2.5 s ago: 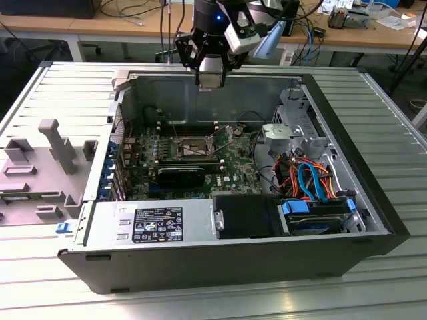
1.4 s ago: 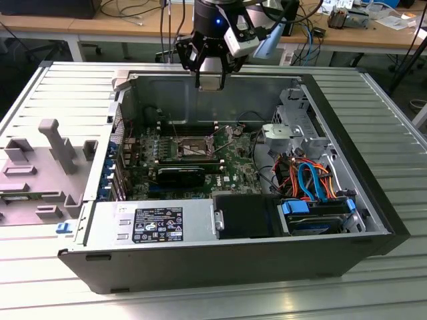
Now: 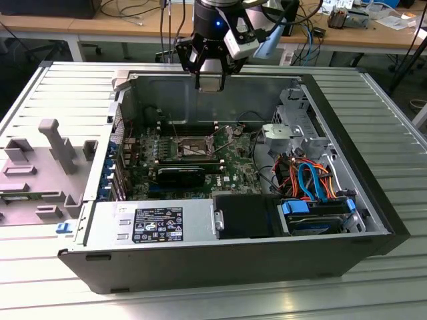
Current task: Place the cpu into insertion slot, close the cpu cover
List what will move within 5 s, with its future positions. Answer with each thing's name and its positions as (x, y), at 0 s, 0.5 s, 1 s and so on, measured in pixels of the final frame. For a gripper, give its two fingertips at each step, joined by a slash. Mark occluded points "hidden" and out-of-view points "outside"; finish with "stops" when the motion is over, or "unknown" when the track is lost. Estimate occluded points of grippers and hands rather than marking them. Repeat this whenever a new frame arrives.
silver CPU chip: (209, 85) (209, 86) (209, 87) (209, 89) (209, 90) (209, 91) stops
gripper: (220, 88)/(199, 87) (220, 90)/(199, 89) (220, 91)/(199, 90) (220, 92)/(199, 91) (221, 93)/(199, 93) (221, 94)/(199, 94) stops

